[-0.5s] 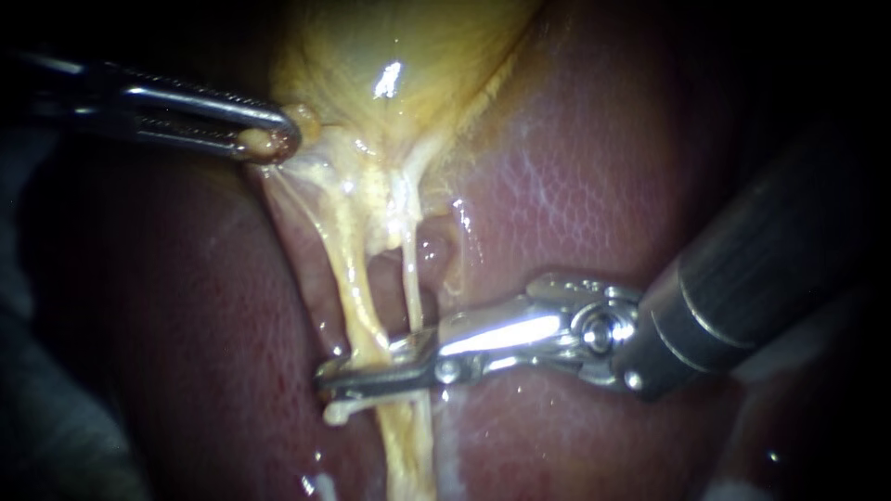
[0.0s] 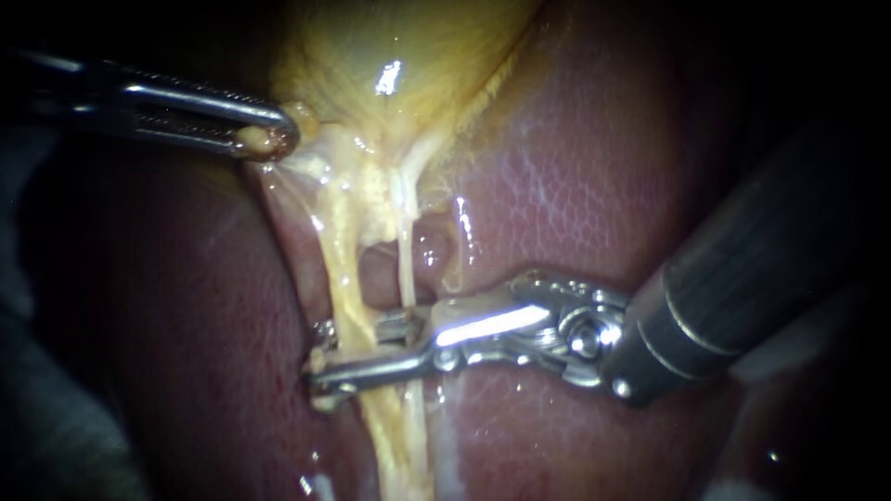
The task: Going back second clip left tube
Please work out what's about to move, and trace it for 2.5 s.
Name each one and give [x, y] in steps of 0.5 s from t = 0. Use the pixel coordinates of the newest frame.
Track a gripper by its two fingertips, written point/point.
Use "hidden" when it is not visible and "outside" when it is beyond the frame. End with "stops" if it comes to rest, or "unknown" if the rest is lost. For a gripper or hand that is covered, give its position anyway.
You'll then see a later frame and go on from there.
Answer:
white surgical clip: [352, 360] [351, 358] [353, 357] [365, 360] [377, 364] [384, 366]
yellowish tissue tube: [359, 338] [358, 337] [359, 336] [370, 340] [380, 343] [387, 345]
left gripper: [295, 139]/[288, 125] [294, 140]/[287, 126] [296, 142]/[289, 128] [316, 148]/[309, 134] [335, 155]/[328, 140] [347, 159]/[340, 143]
right gripper: [309, 381]/[315, 335] [387, 368]/[393, 297] [456, 355]/[461, 264] [488, 344]/[491, 250] [521, 333]/[521, 235] [540, 326]/[539, 227]

